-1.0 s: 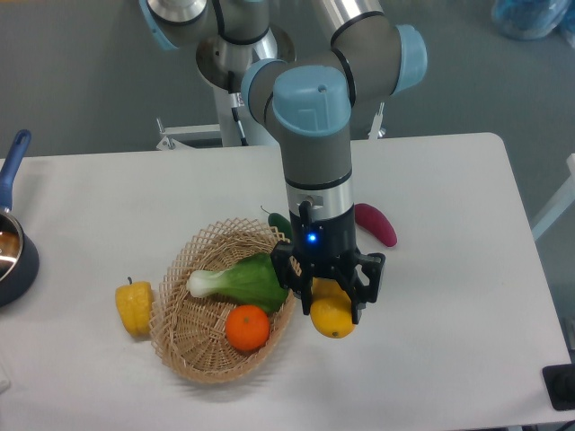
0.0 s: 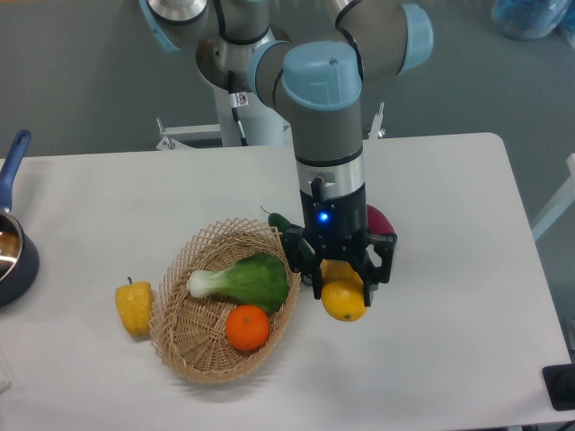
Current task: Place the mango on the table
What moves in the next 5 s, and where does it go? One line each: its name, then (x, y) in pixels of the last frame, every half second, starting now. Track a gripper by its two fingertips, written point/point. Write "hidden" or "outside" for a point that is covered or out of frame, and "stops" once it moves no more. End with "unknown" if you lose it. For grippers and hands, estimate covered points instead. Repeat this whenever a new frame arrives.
yellow mango: (341, 286) (343, 284) (369, 284) (395, 284) (408, 295) (404, 320) (401, 345) (397, 360) (394, 362) stops
gripper: (346, 302)/(338, 301) (349, 300)/(342, 299) (353, 284)/(347, 282) (397, 274)/(391, 271) (425, 313)/(420, 311) (428, 362)/(421, 360) (409, 377)/(402, 375) (407, 380)/(394, 376) (402, 381)/(389, 377) (415, 386)/(373, 372) (448, 378)/(390, 363)

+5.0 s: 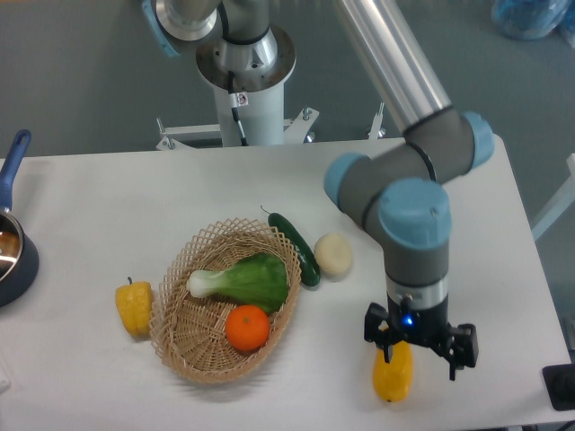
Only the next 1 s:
gripper: (448, 378)/(390, 363) (469, 311)/(408, 288) (515, 230)/(462, 199)

